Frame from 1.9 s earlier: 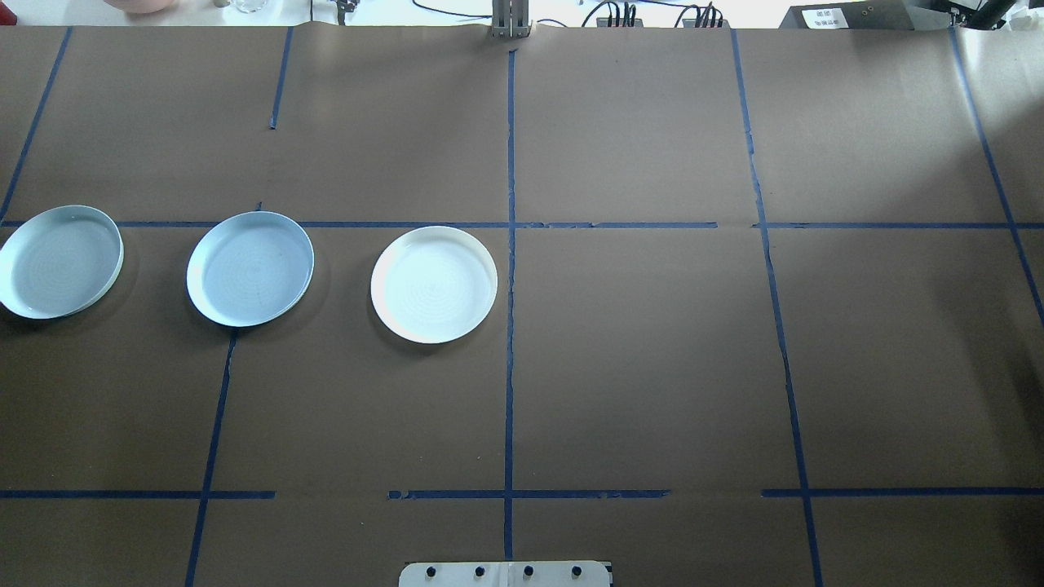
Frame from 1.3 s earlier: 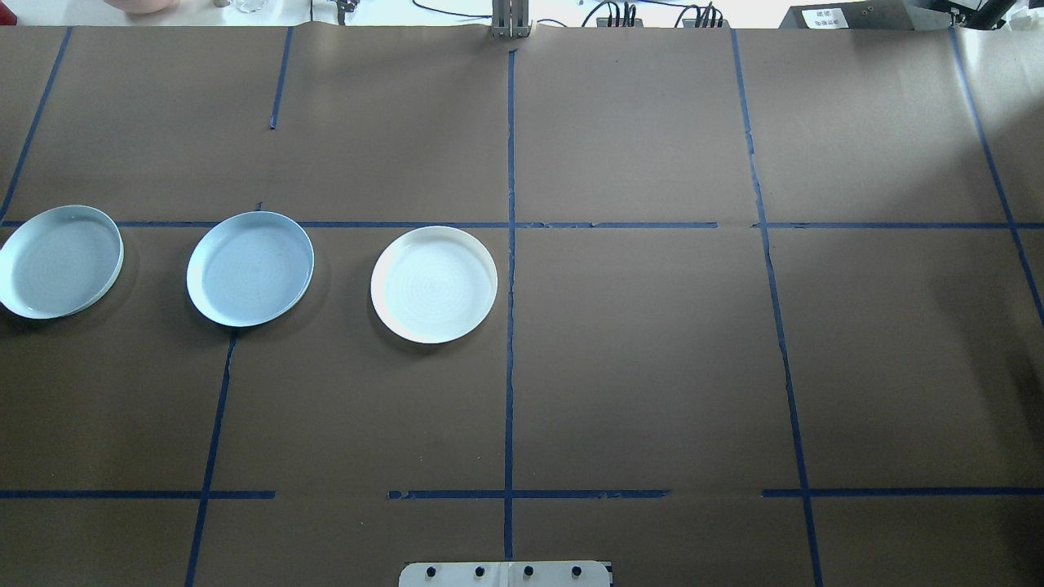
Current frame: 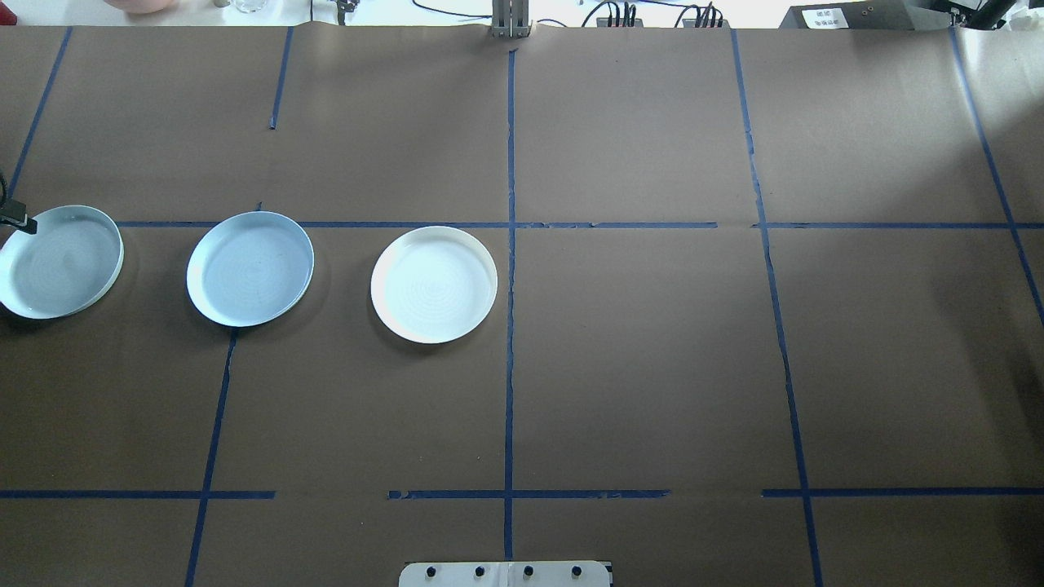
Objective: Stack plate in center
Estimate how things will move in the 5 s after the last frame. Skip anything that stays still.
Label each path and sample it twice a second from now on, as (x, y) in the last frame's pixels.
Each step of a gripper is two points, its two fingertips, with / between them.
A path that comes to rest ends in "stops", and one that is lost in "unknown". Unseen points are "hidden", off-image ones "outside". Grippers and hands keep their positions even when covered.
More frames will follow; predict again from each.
pale blue plate: (60, 261) (60, 261) (61, 259) (64, 244) (45, 226) (50, 184) (127, 154) (212, 194) (238, 228) (238, 255) (251, 269)
black gripper: (36, 227)/(0, 258) (43, 242)/(0, 273) (36, 248)/(2, 271) (17, 243)/(10, 249) outside outside (72, 166)/(64, 173) (160, 211)/(152, 218) (187, 245)/(179, 251) (187, 268)/(176, 275) (198, 270)/(163, 294)

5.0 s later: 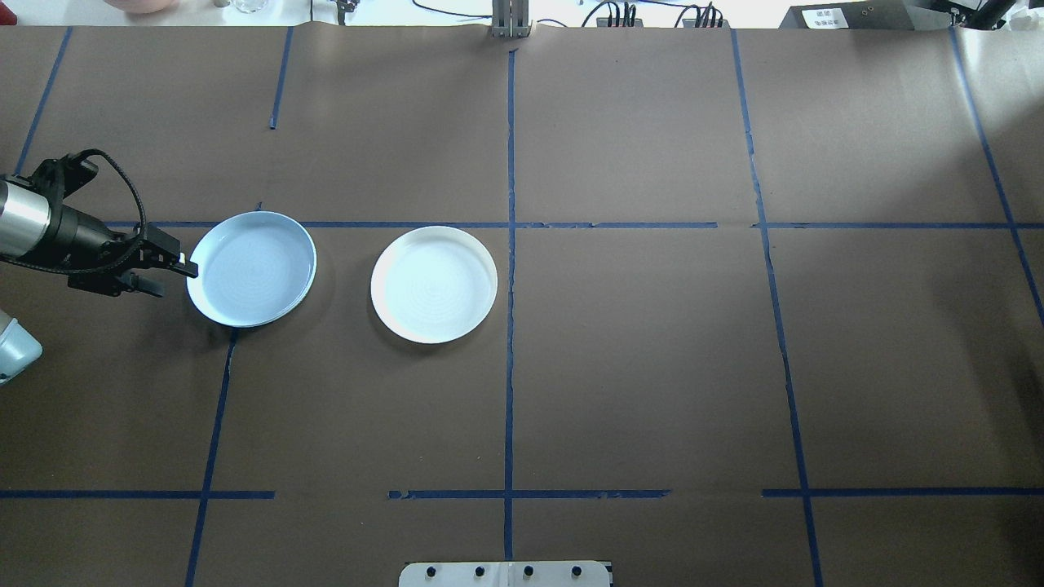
white plate: (434, 284) (434, 284) (434, 284) (434, 284) (434, 284) (434, 284) (435, 282) (433, 264) (365, 243) (274, 258) (240, 261)
black gripper: (197, 271)/(163, 293) (216, 261)/(165, 295) (294, 248)/(240, 280) (381, 267)/(325, 294) (399, 277)/(353, 296) (395, 287)/(372, 300) (391, 291)/(379, 297) (380, 275)/(371, 280) (304, 255)/(296, 262) (213, 263)/(204, 269) (178, 261)/(169, 268)

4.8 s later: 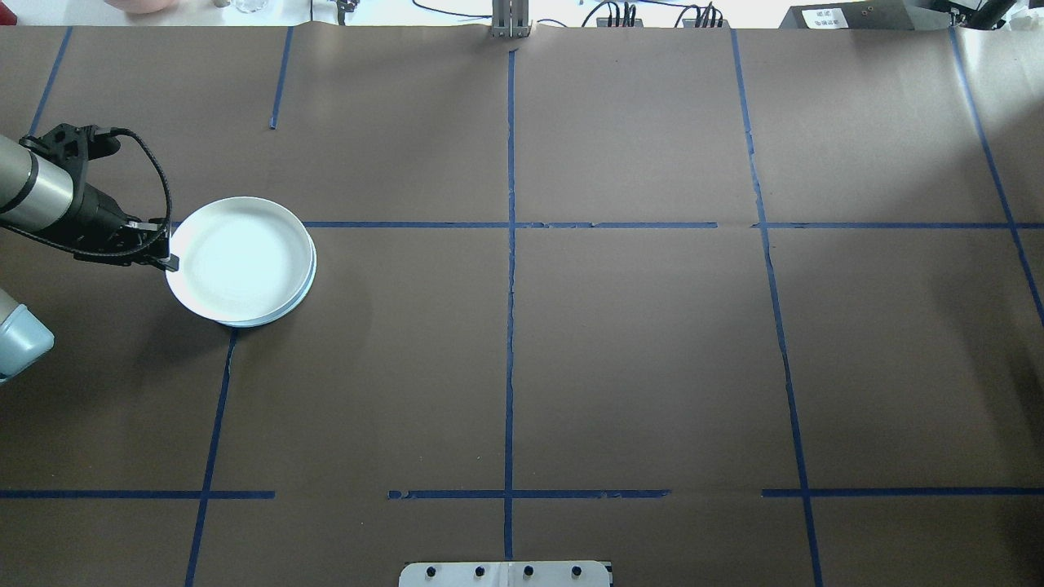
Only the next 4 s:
black gripper: (179, 263)/(171, 269) (176, 256)/(163, 267) (175, 232)/(133, 247) (98, 204)/(39, 221) outside outside outside outside outside

